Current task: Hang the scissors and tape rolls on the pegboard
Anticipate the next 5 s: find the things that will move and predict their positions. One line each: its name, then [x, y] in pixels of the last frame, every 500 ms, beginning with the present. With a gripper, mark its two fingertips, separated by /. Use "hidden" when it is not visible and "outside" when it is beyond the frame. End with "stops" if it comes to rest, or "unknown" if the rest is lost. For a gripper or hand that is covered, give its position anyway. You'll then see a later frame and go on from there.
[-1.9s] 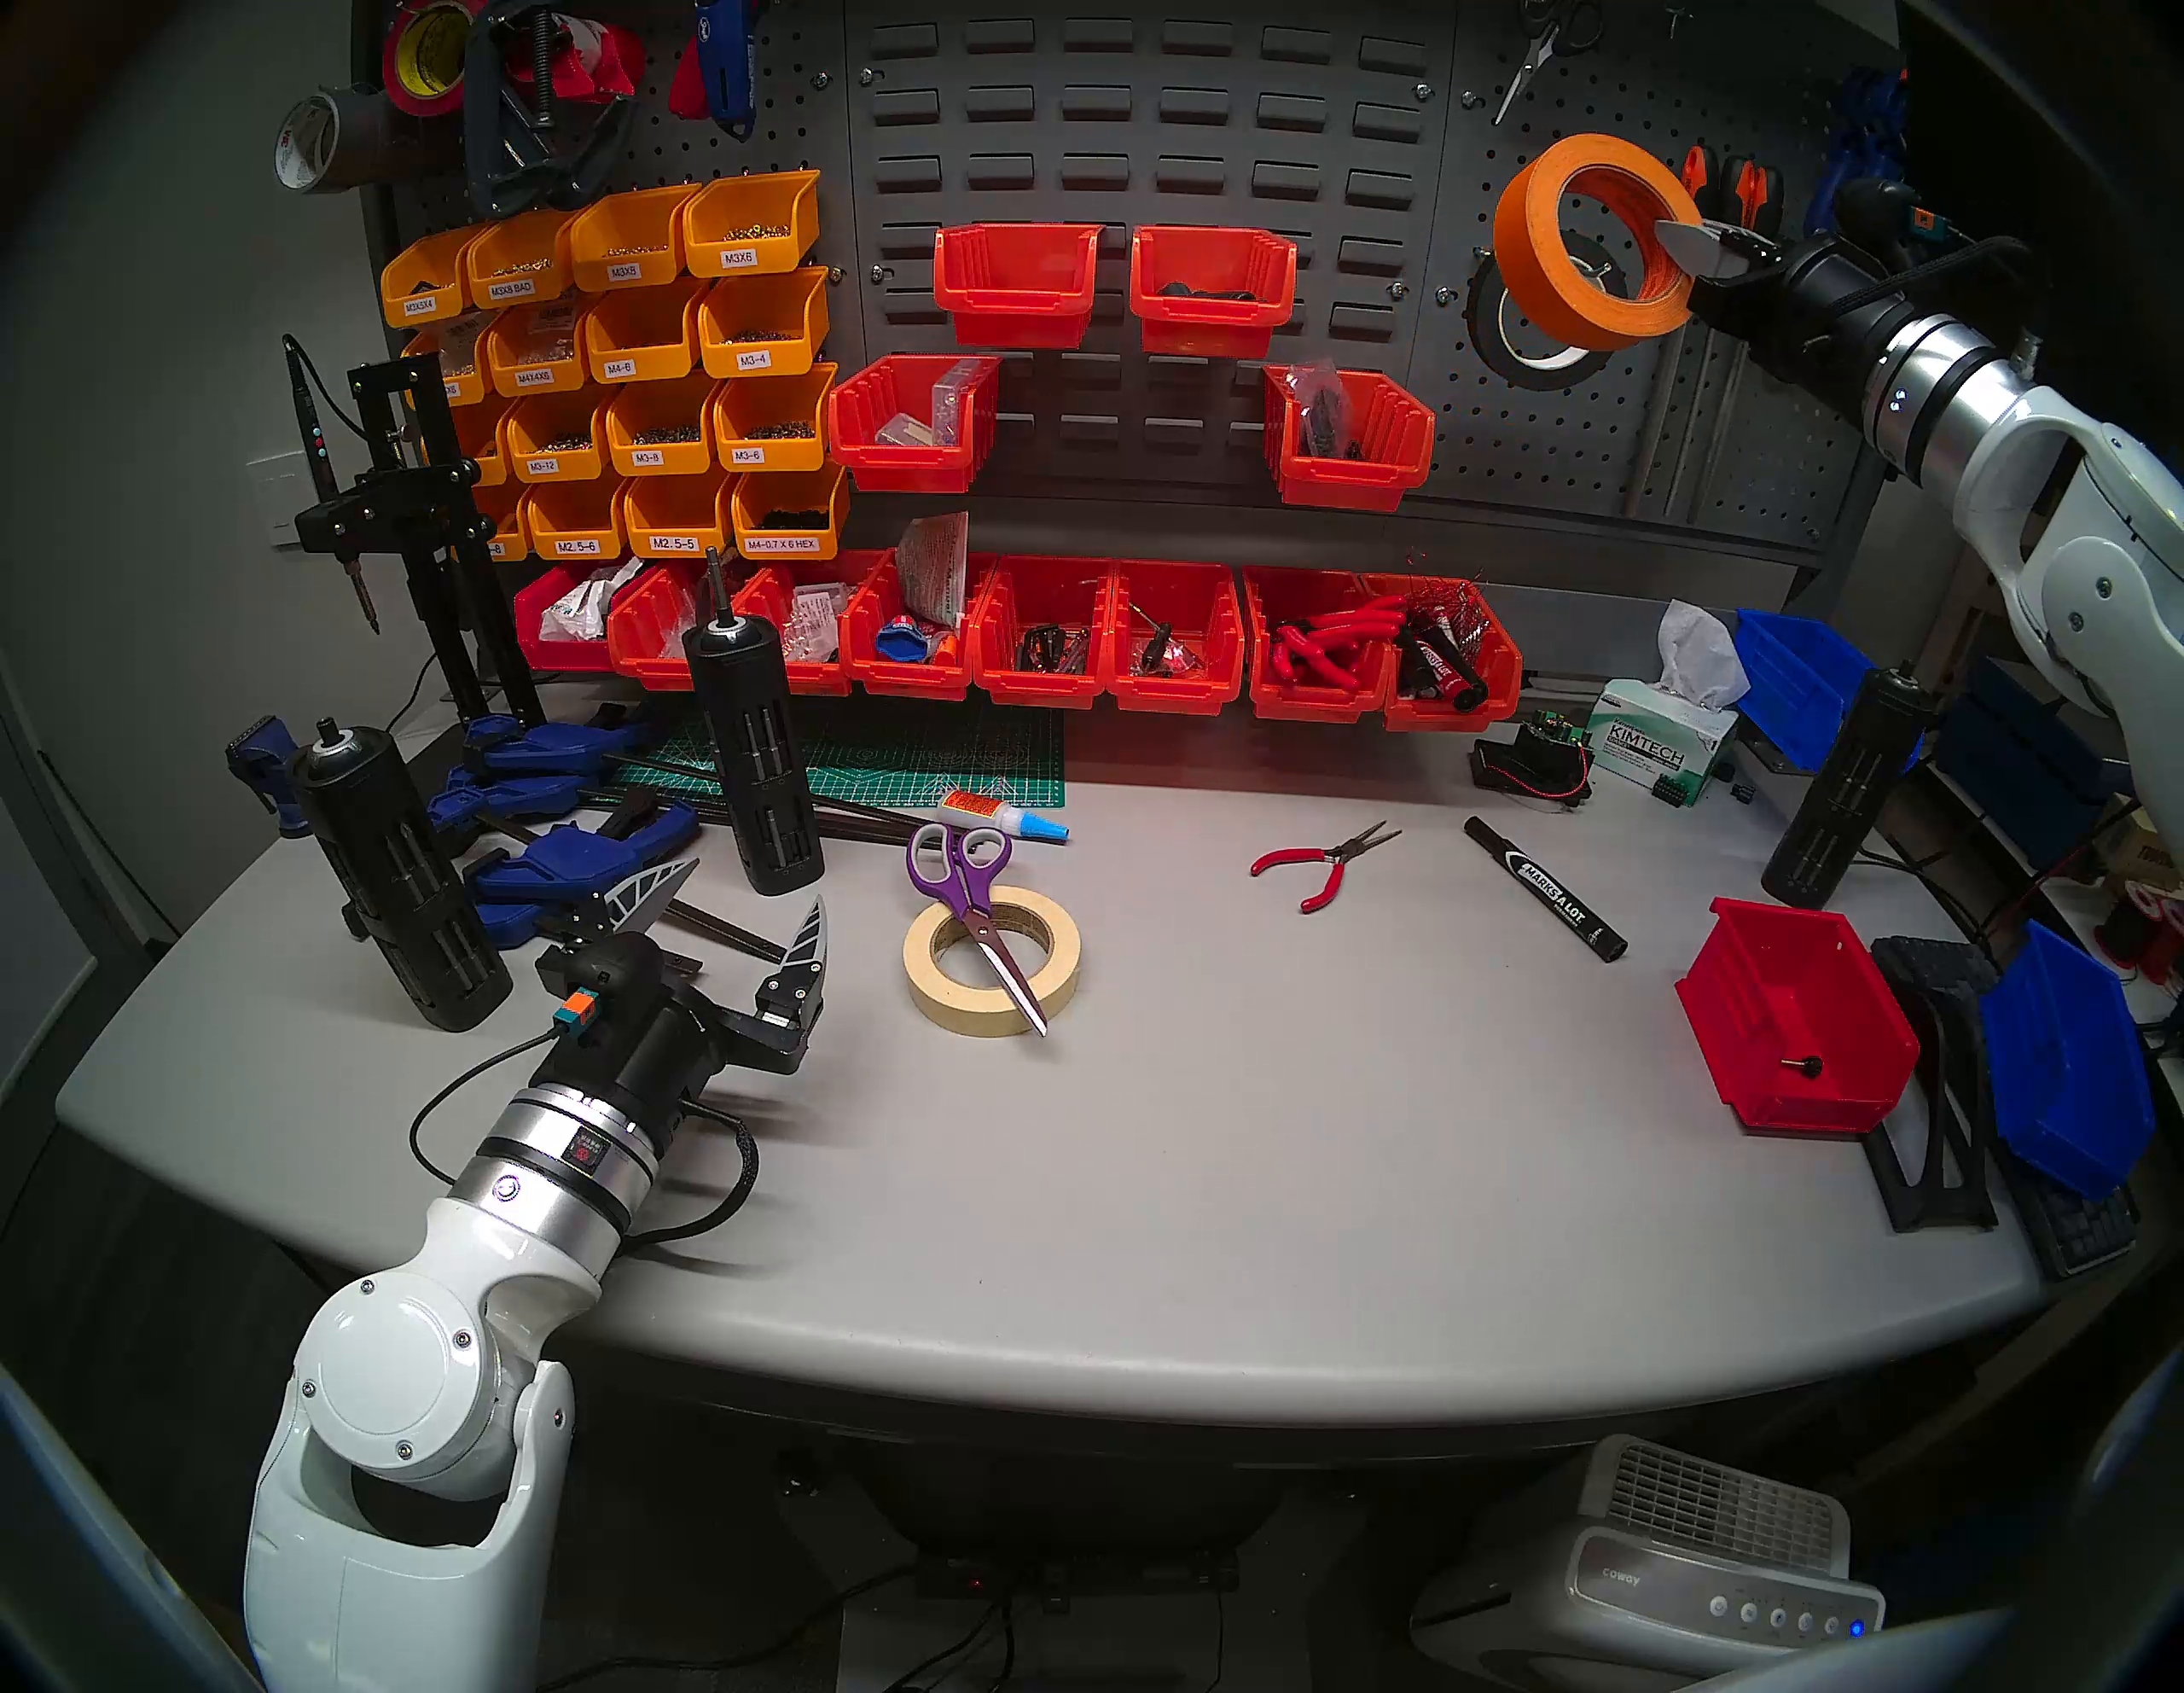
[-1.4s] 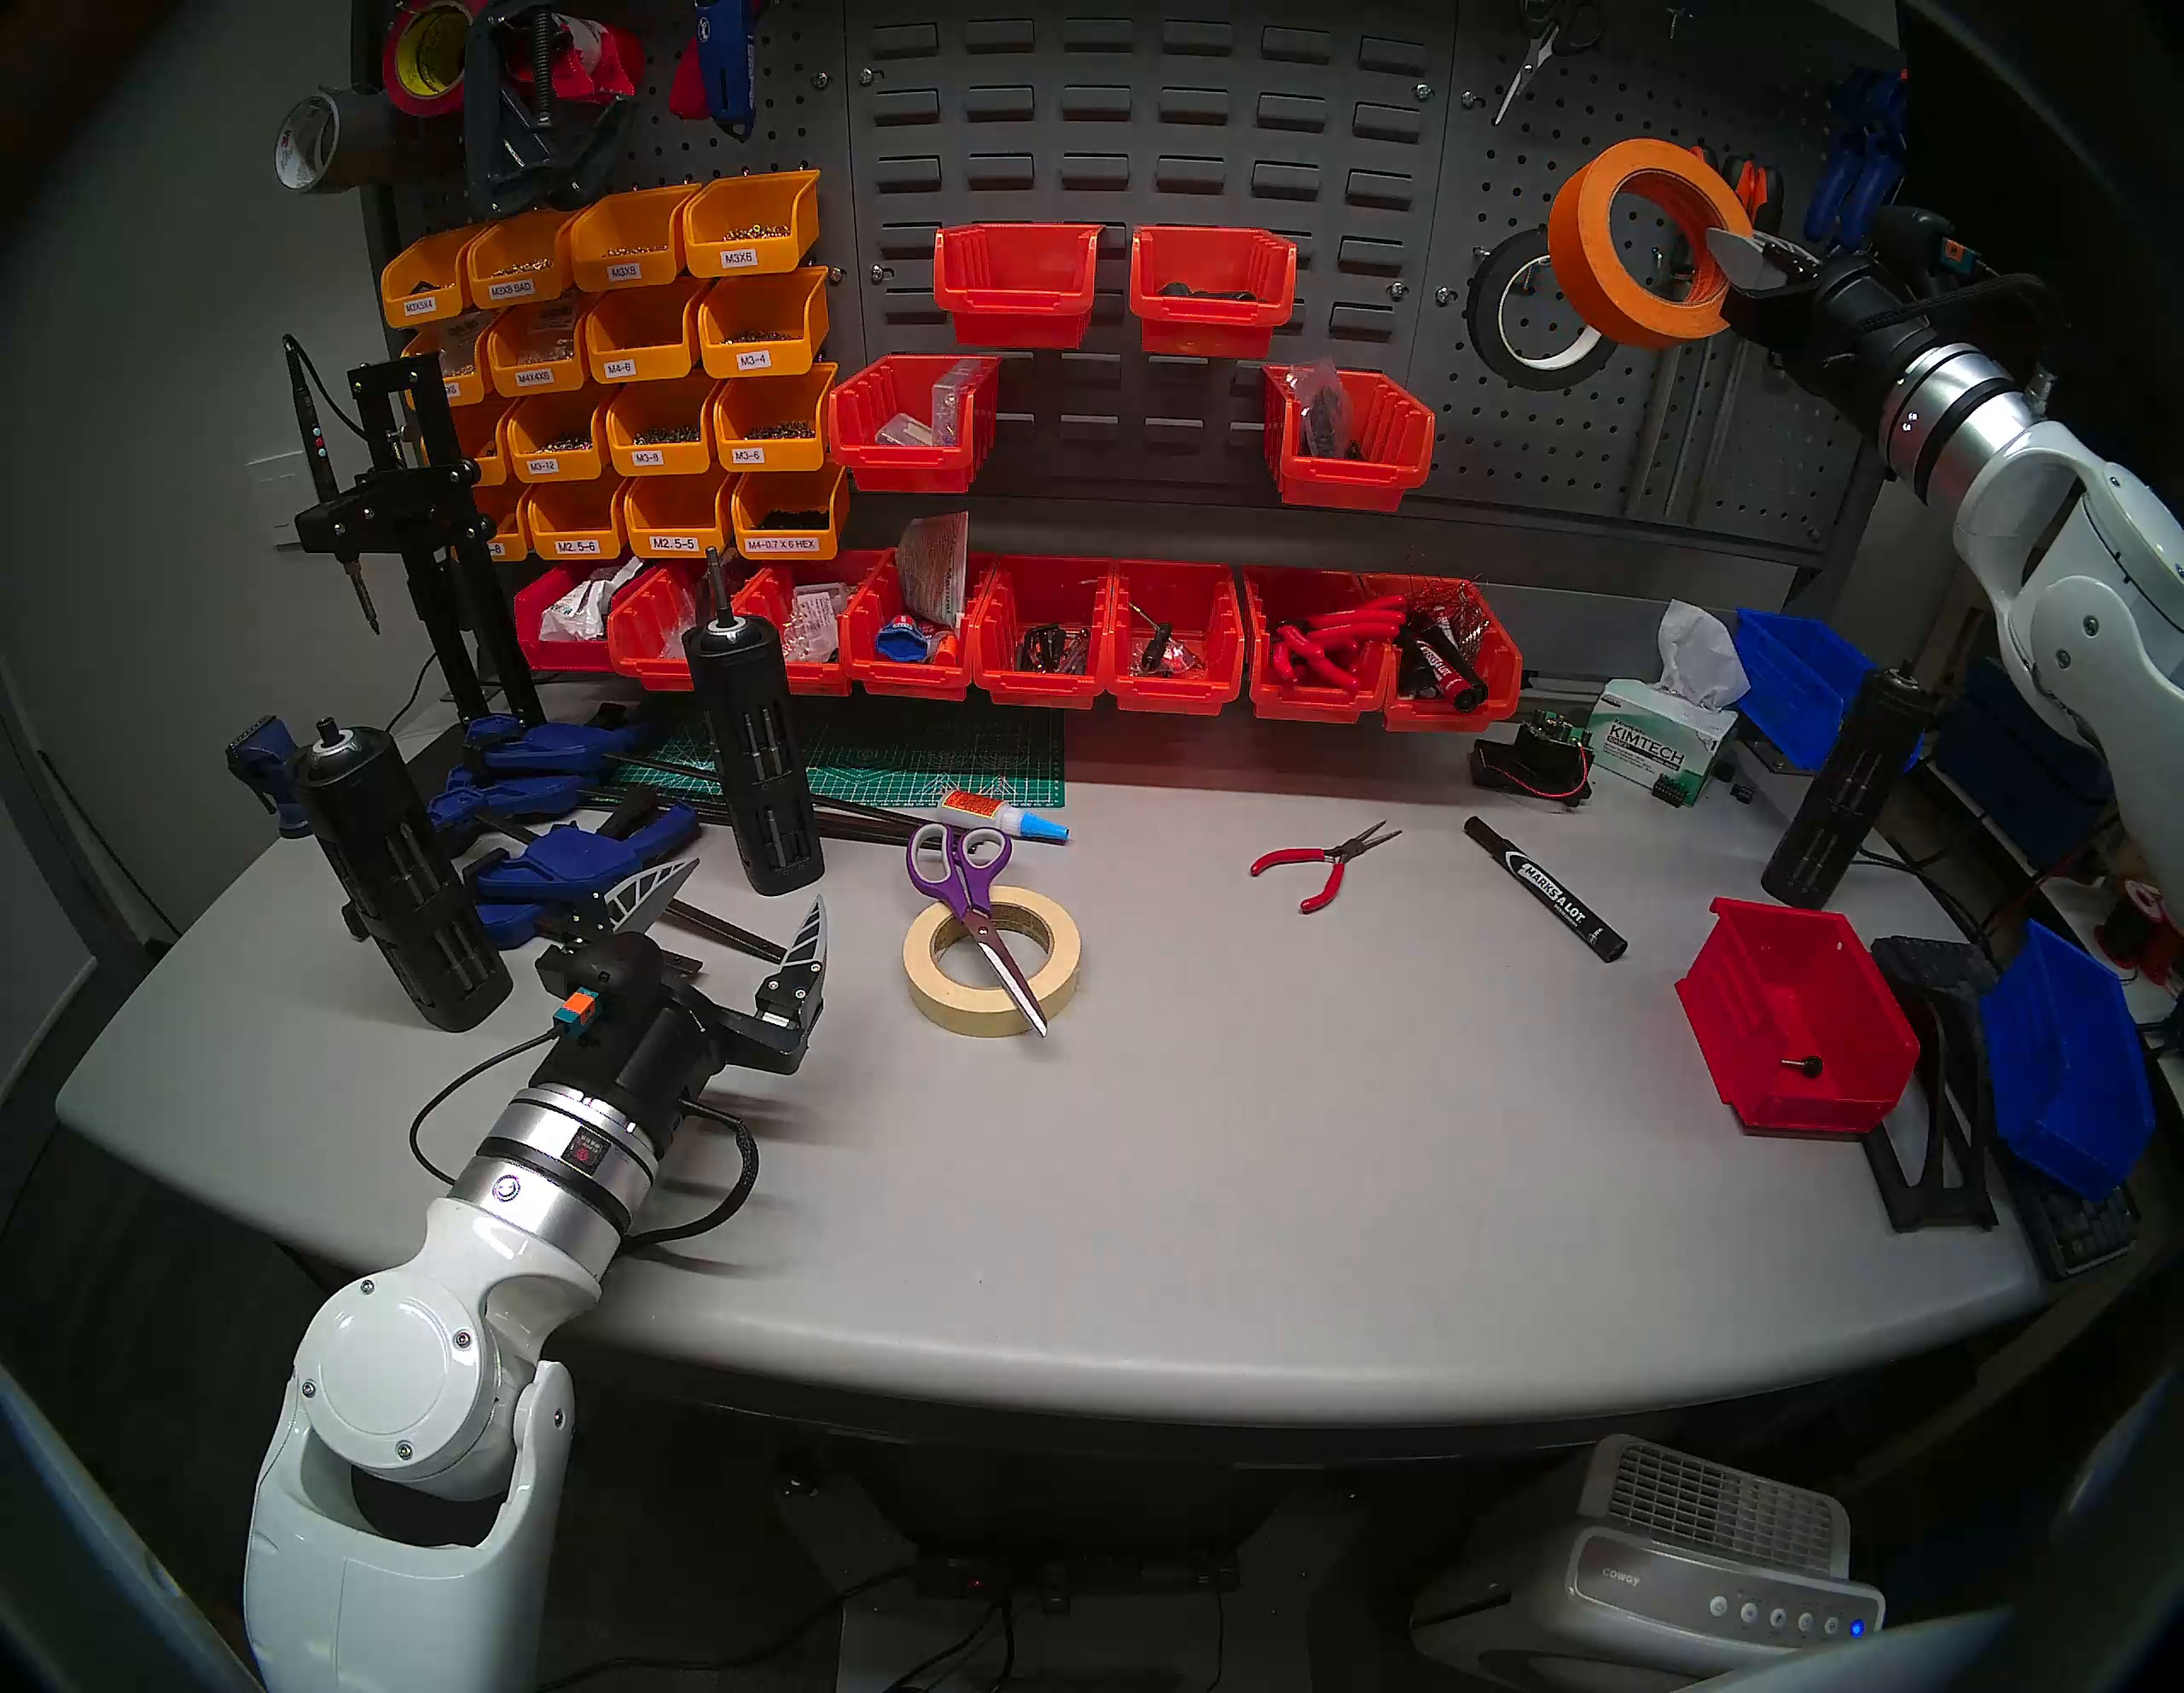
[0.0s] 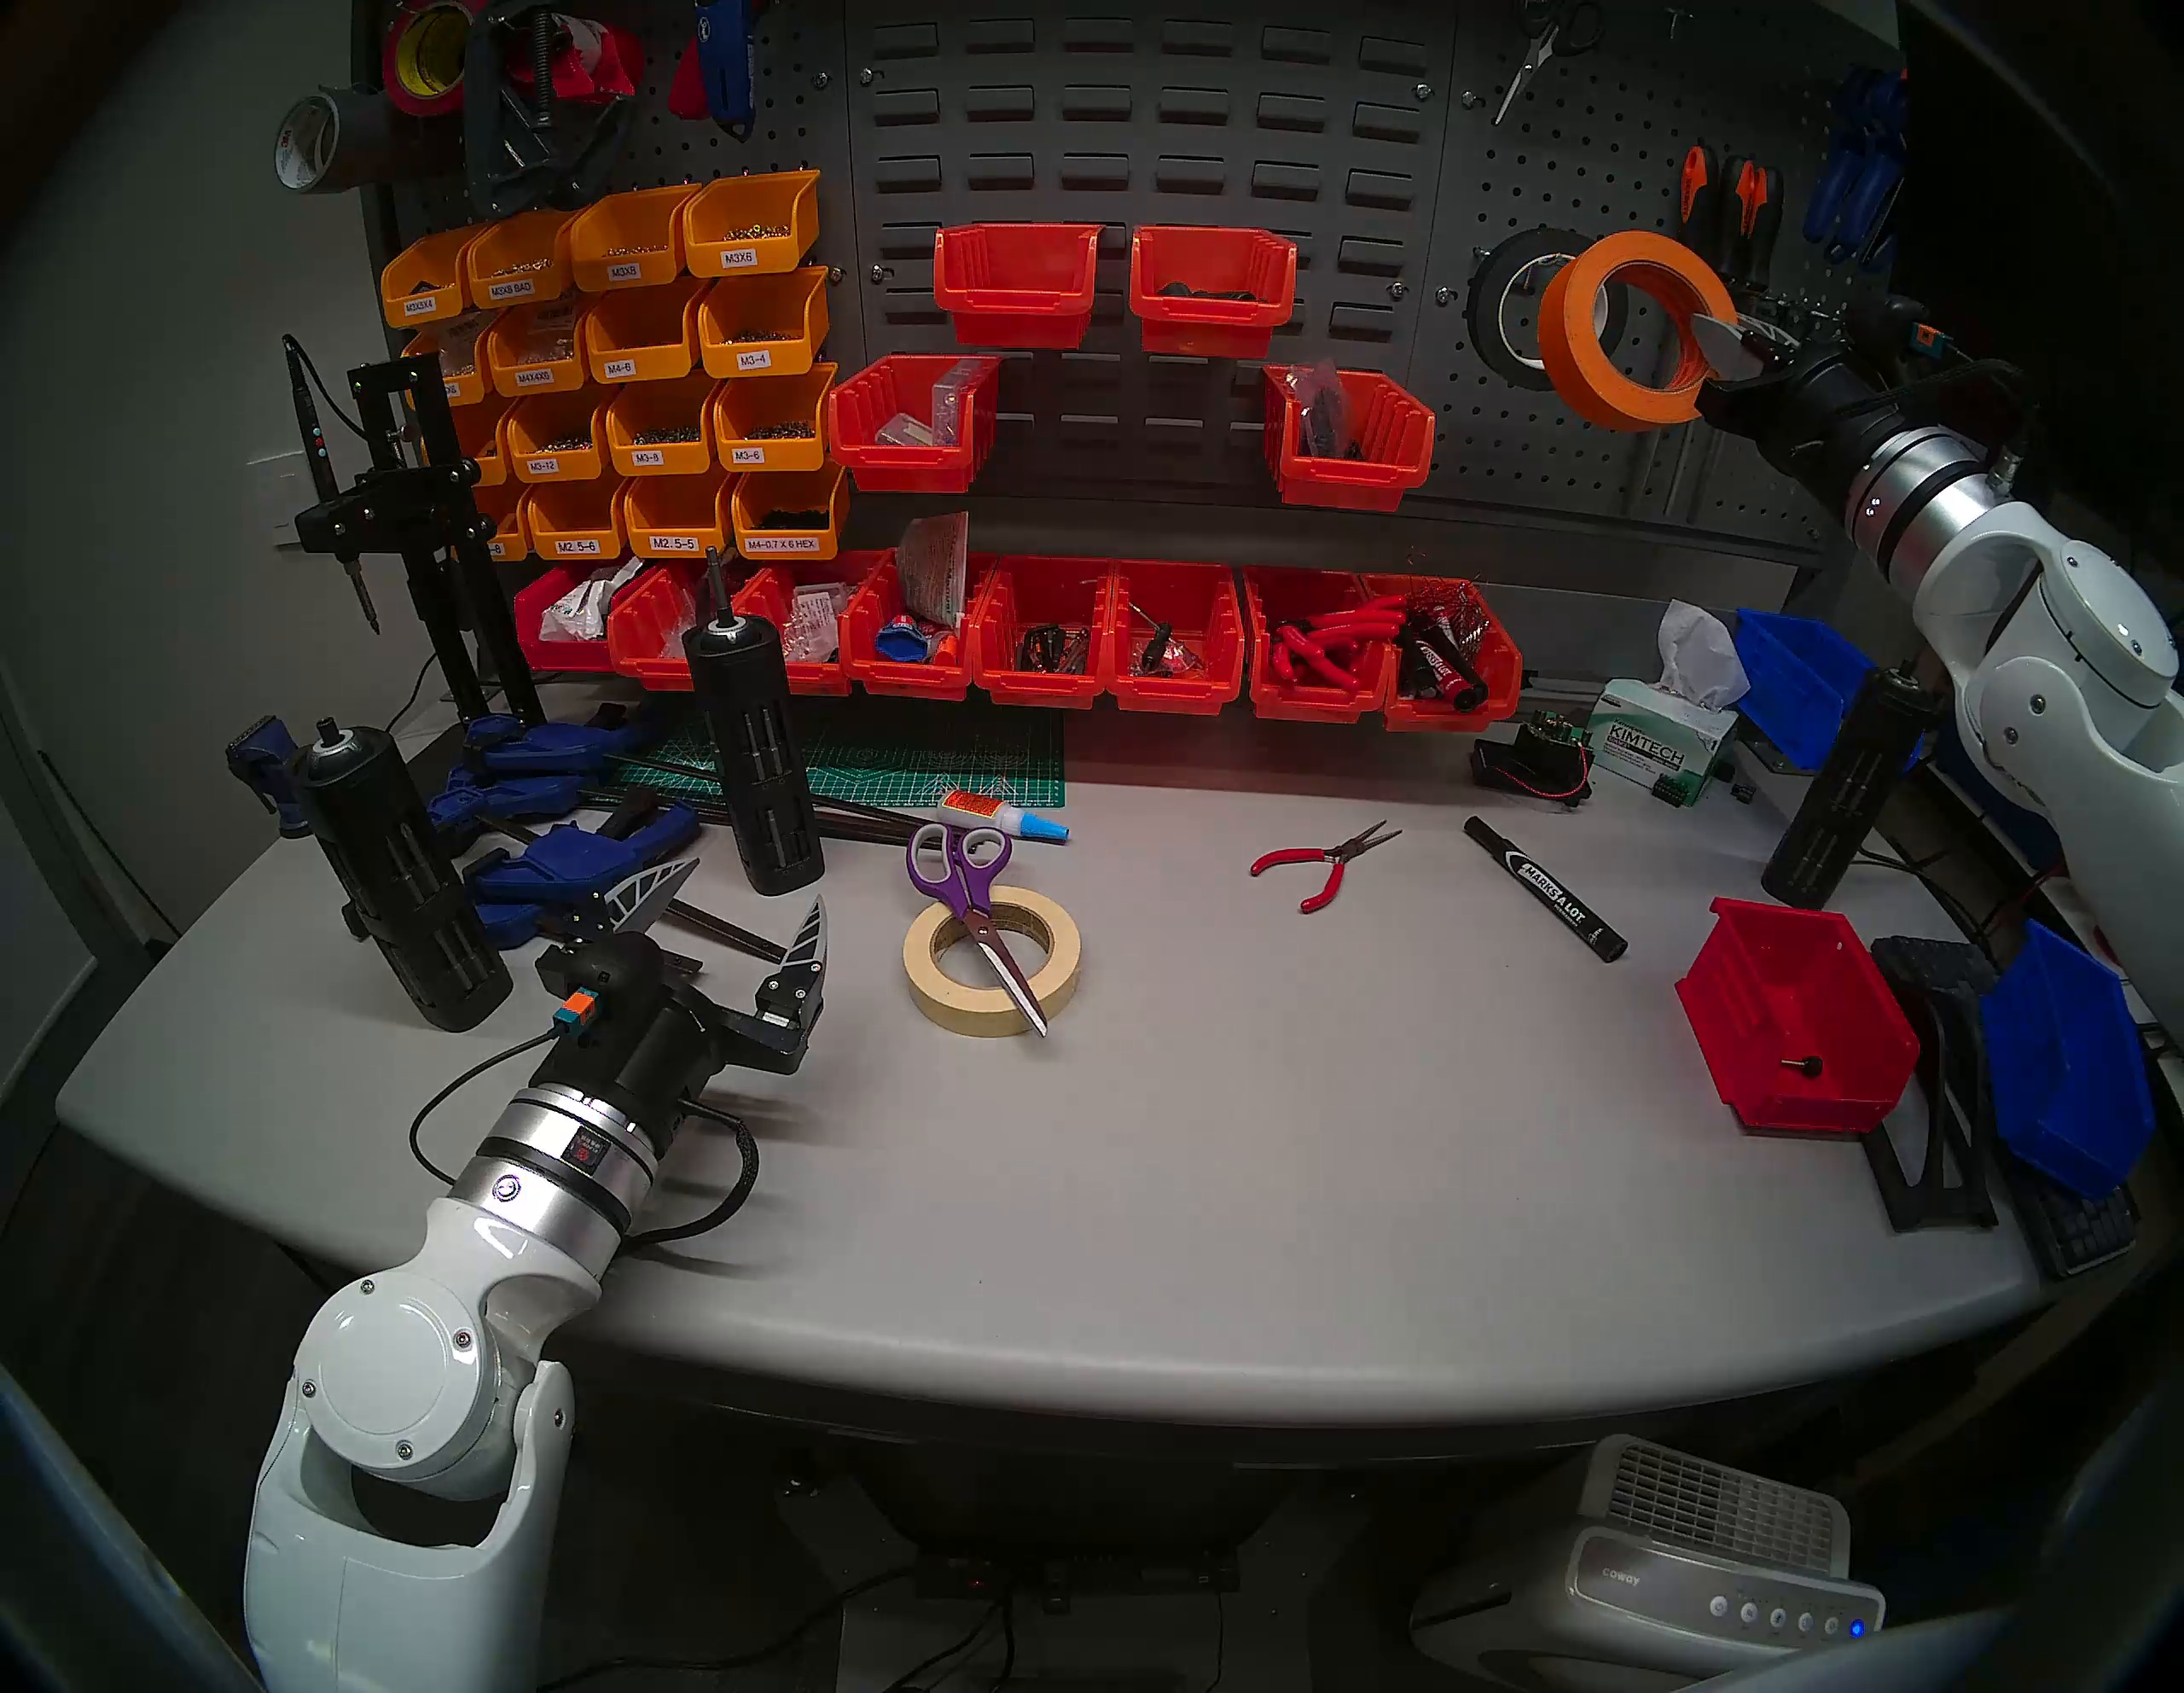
orange tape roll: [1638, 331] [1636, 304] [1625, 291] [1617, 292] [1605, 297] [1590, 290] [1568, 290] stops
robot's right gripper: [1761, 341]/[1754, 340] [1756, 330]/[1748, 329] [1746, 296]/[1739, 295] [1734, 316]/[1727, 315] [1716, 306]/[1708, 306] [1698, 303]/[1691, 302] [1670, 298]/[1662, 297] [1651, 292]/[1643, 292] [1661, 292]/[1653, 292] [1669, 309]/[1661, 309] [1665, 316]/[1659, 316]

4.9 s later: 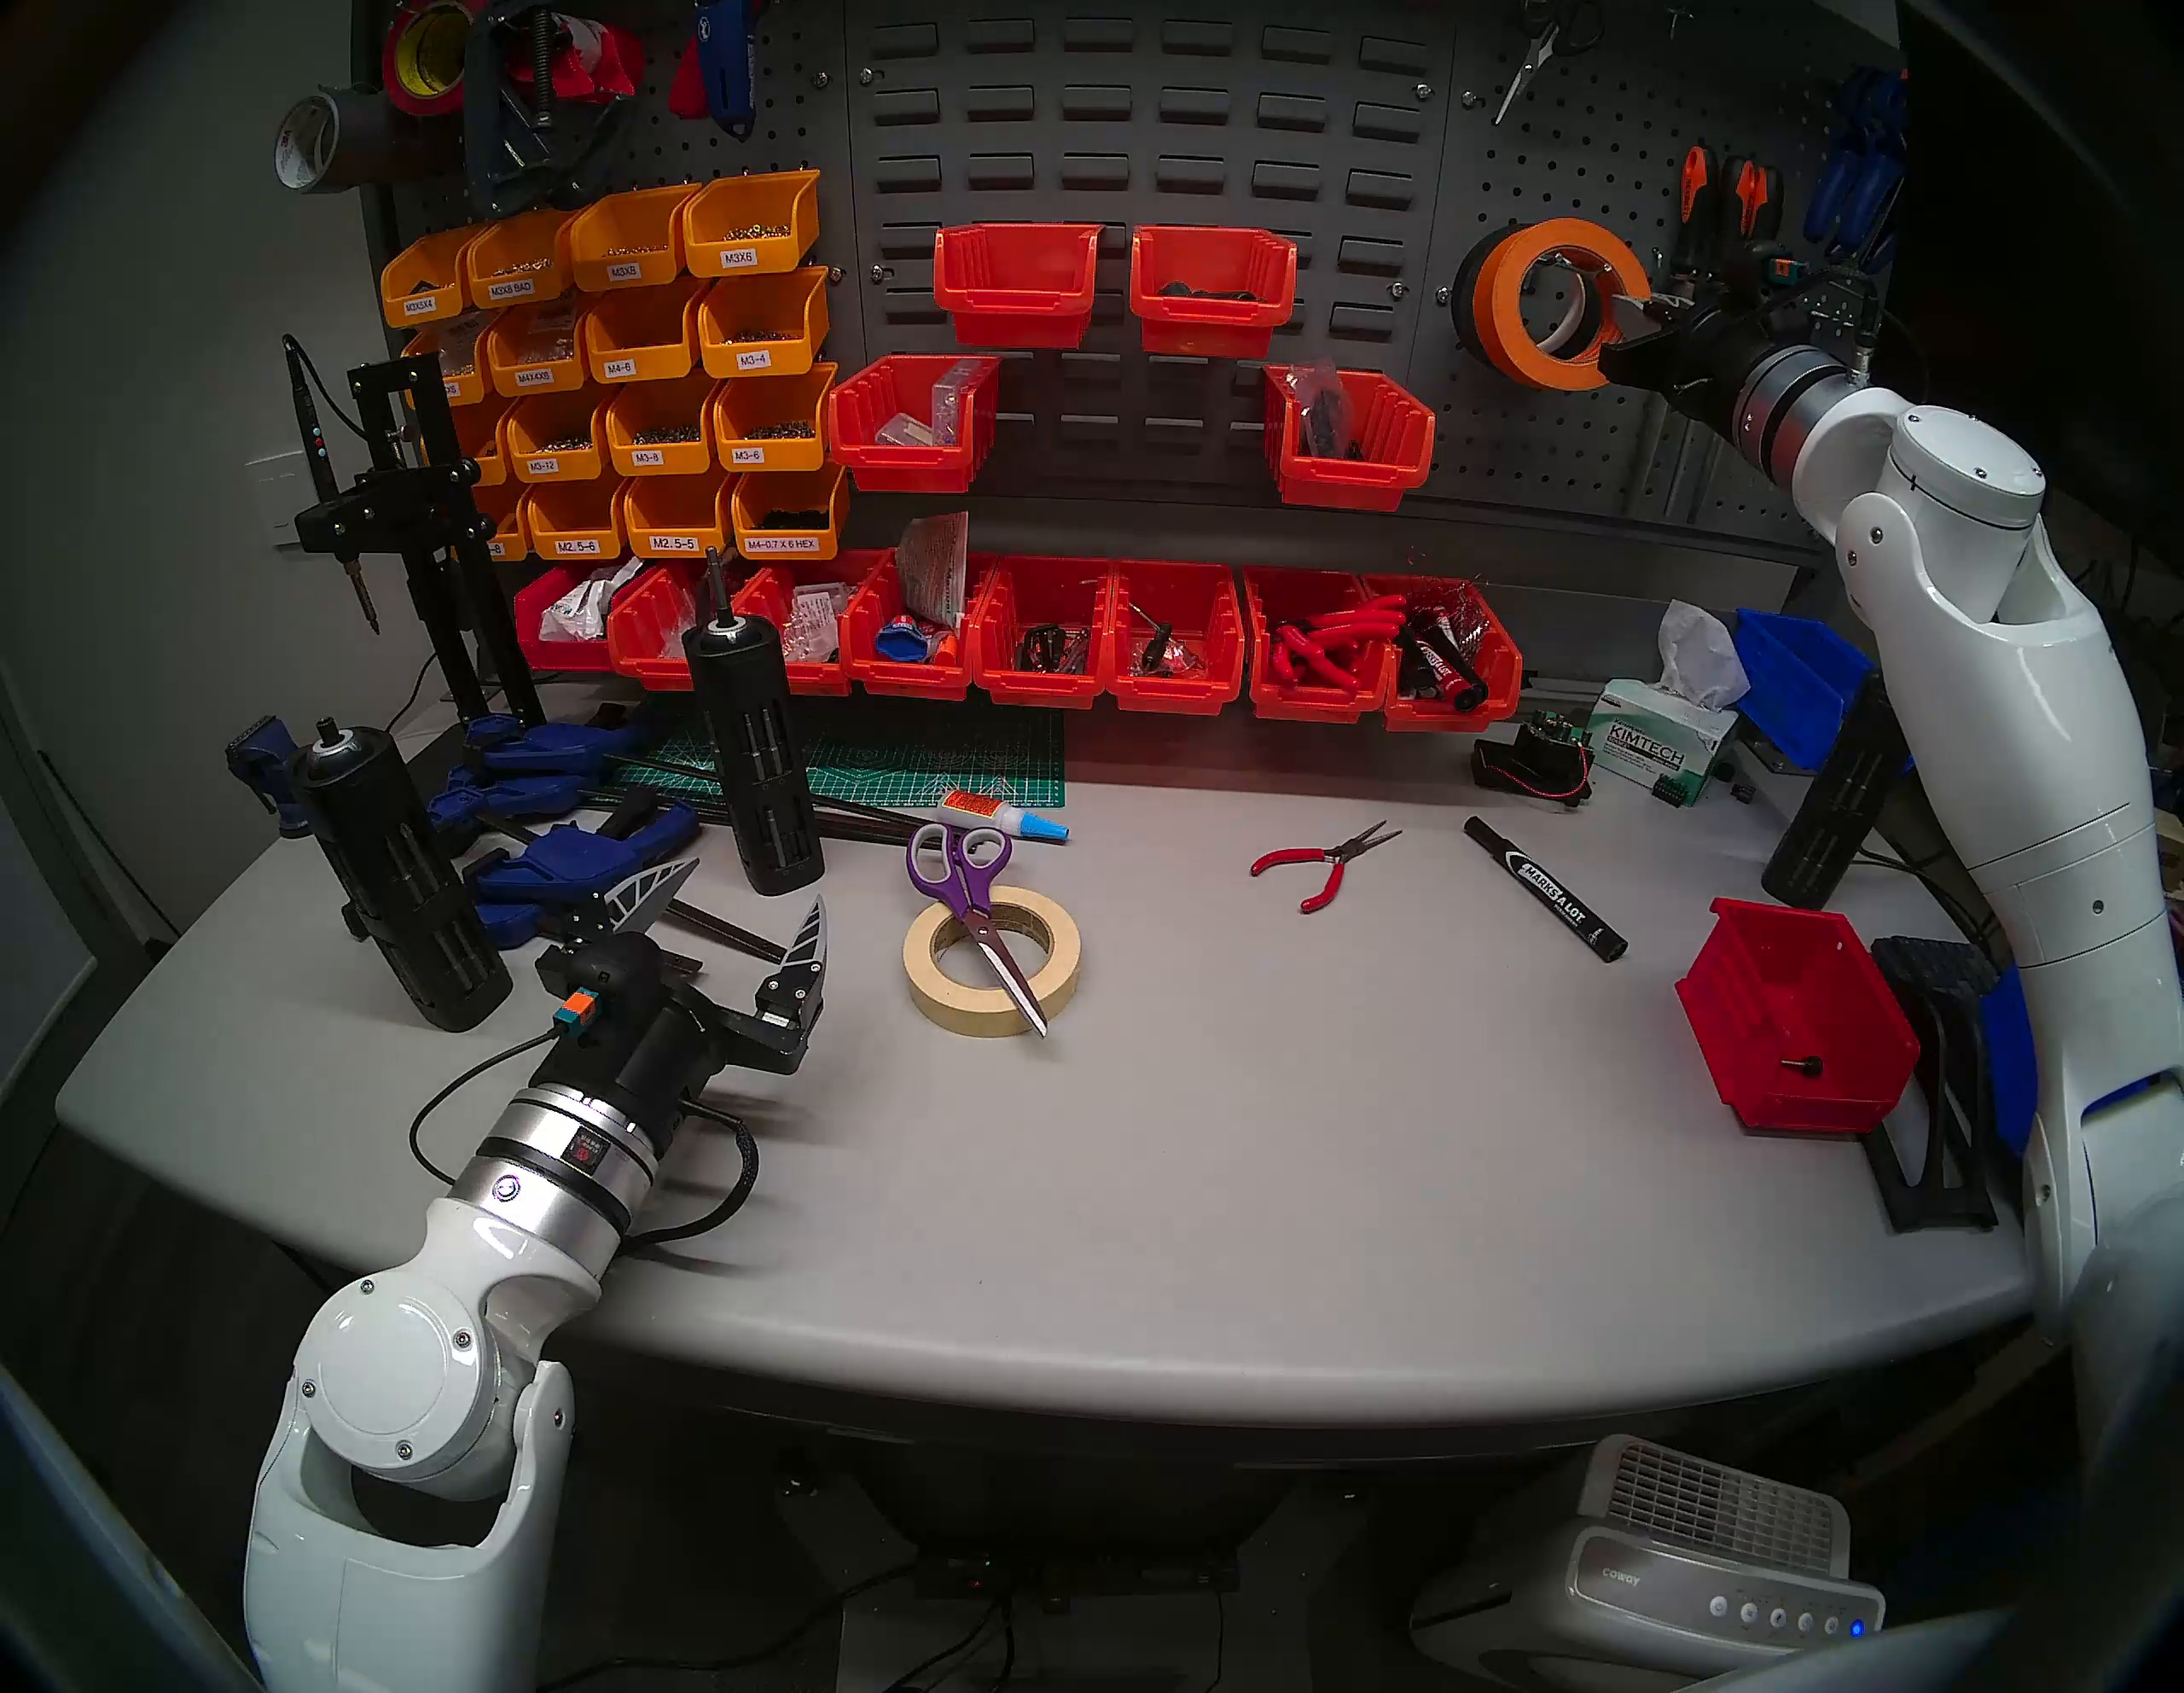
robot's right gripper: [1666, 315]/[1659, 315] [1666, 322]/[1653, 323] [1676, 321]/[1643, 323] [1715, 345]/[1654, 347] [1747, 316]/[1677, 313] [1765, 337]/[1701, 335] [1755, 420]/[1693, 423] [1750, 559]/[1698, 568] [1680, 661]/[1639, 685] [1544, 712]/[1503, 756] [1544, 713]/[1498, 760]

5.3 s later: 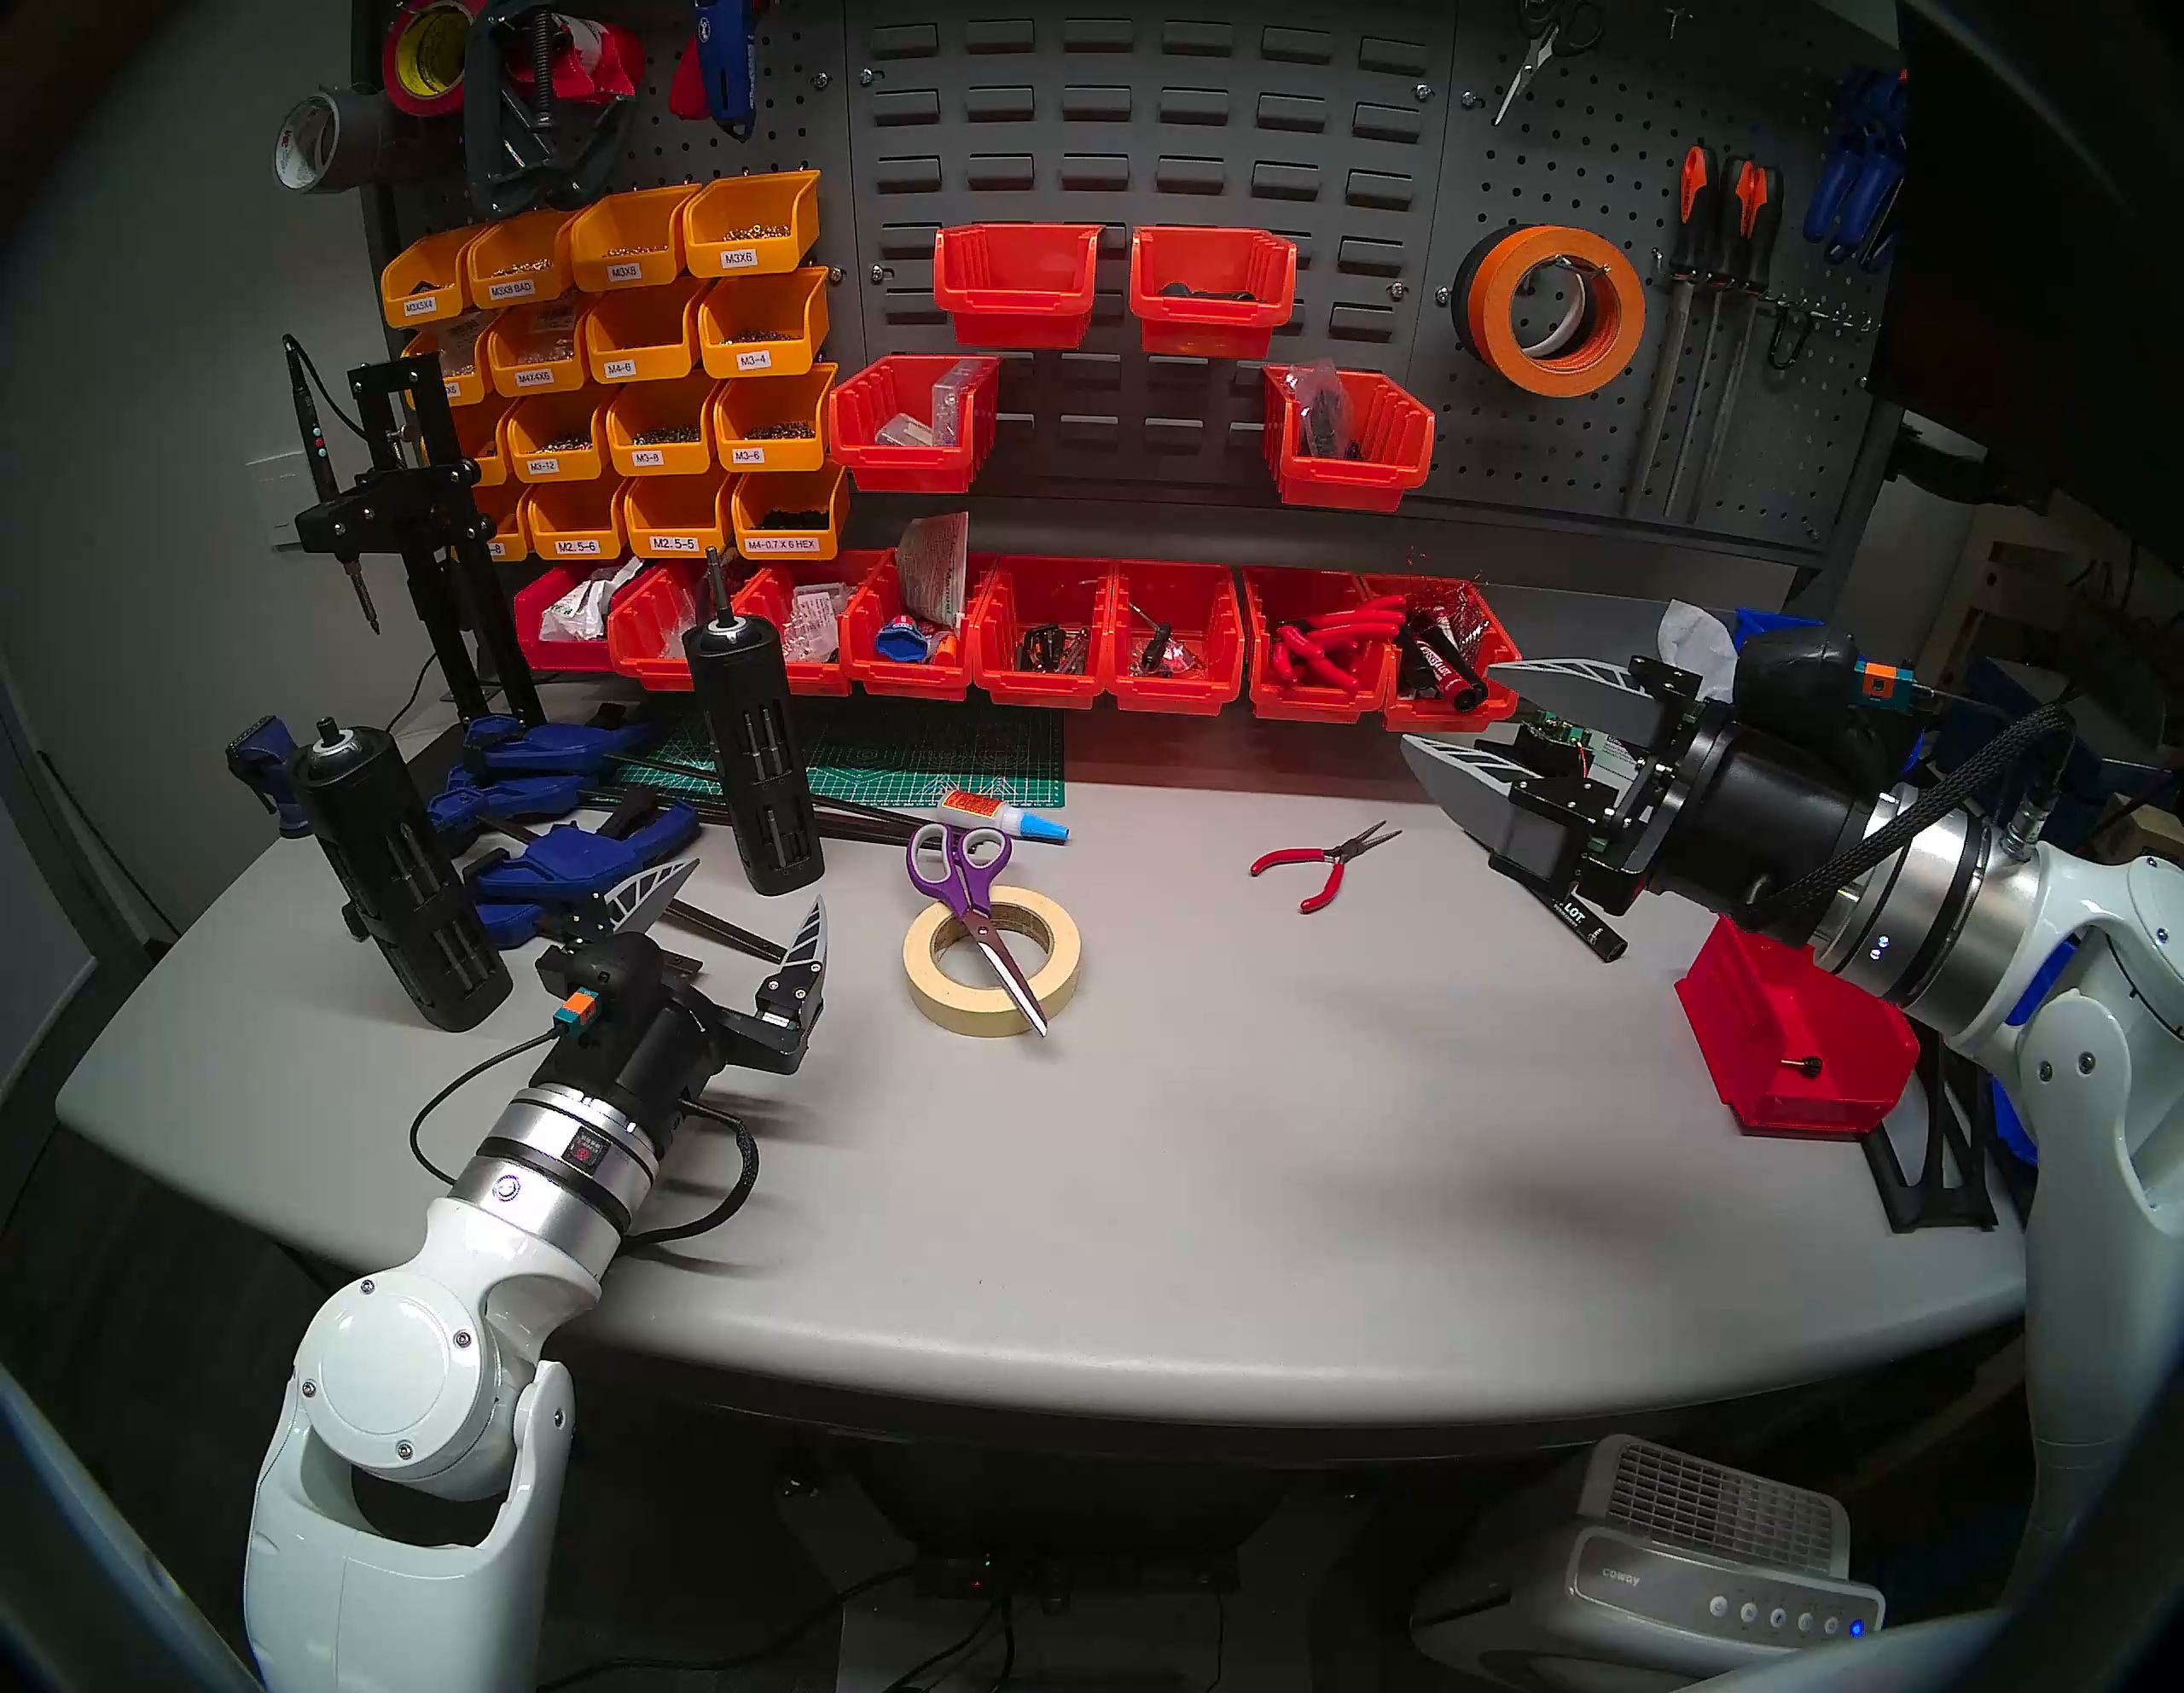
robot's right gripper: [1569, 707]/[1496, 778] [1571, 710]/[1501, 781] [1574, 709]/[1504, 780] [1550, 721]/[1481, 795] [1387, 787]/[1323, 879] [1247, 845]/[1184, 951] [1127, 909]/[1053, 1018] [1063, 918]/[973, 1023] [1008, 883]/[933, 961] [1024, 883]/[954, 959] [1051, 897]/[987, 970]

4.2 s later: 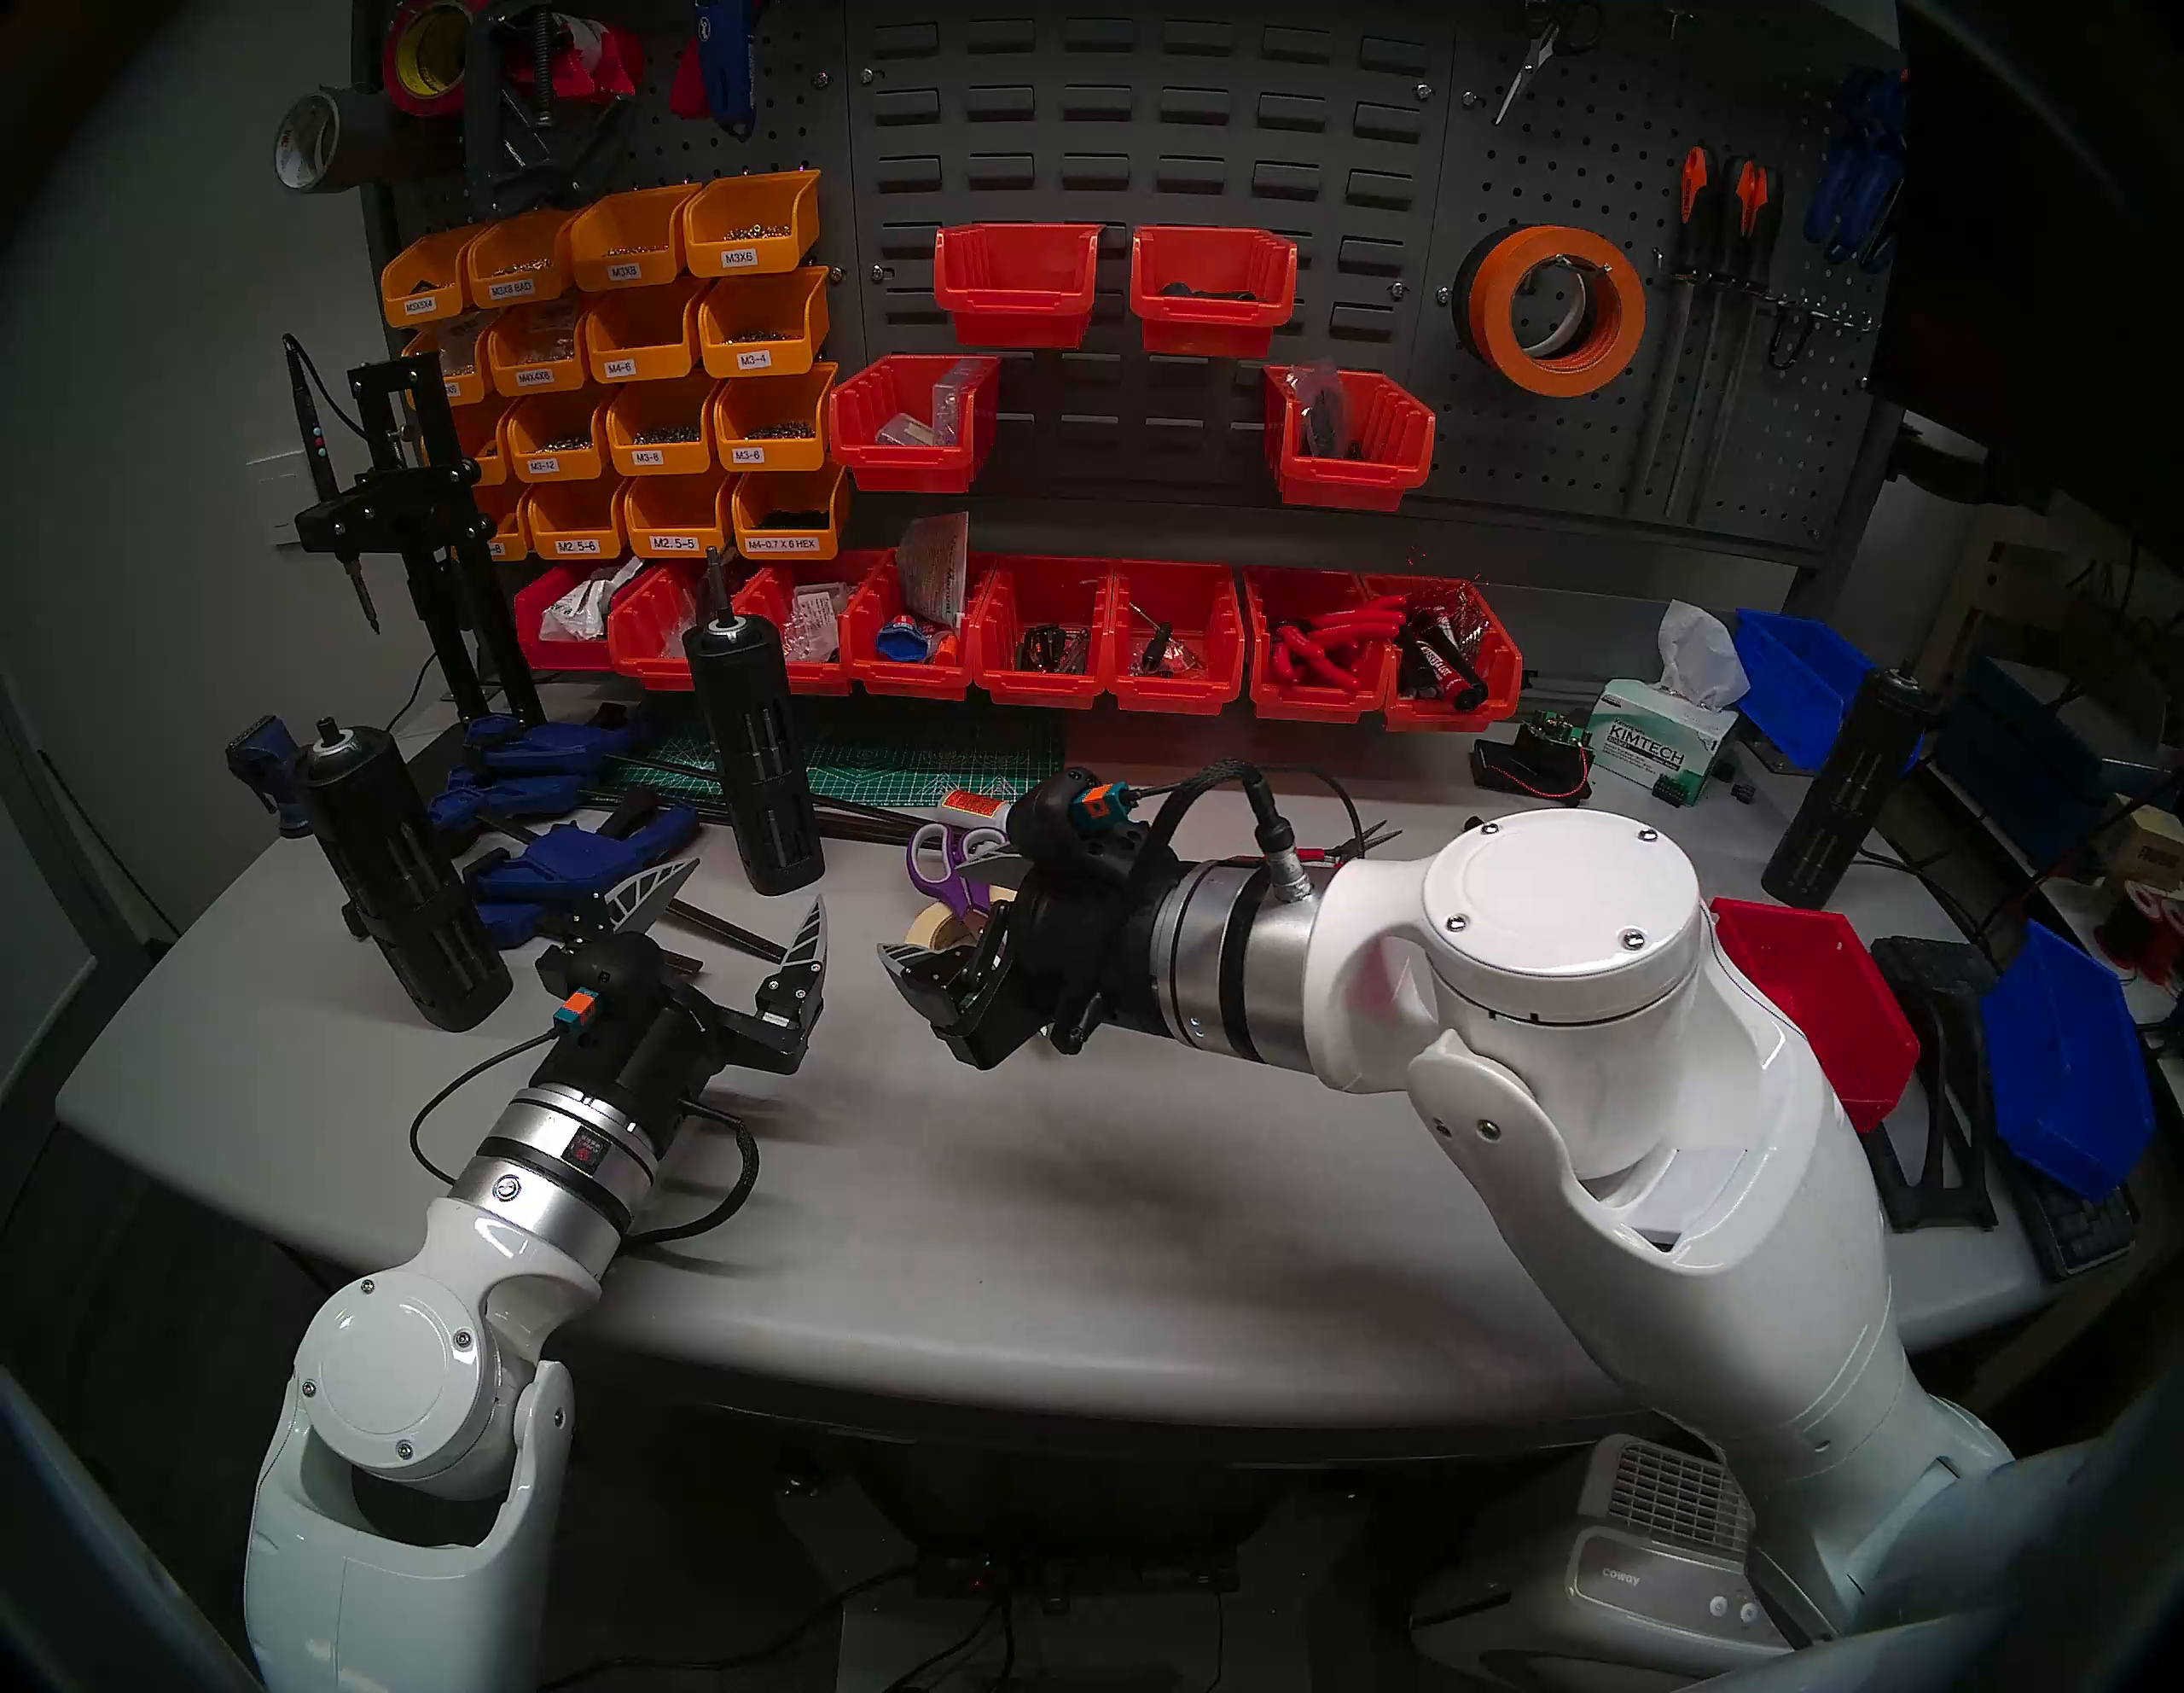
robot's right gripper: [1006, 882]/[932, 960] [1032, 886]/[964, 962] [1060, 896]/[996, 965] [1038, 906]/[974, 974] [1043, 900]/[986, 961] [1044, 927]/[998, 978] stops

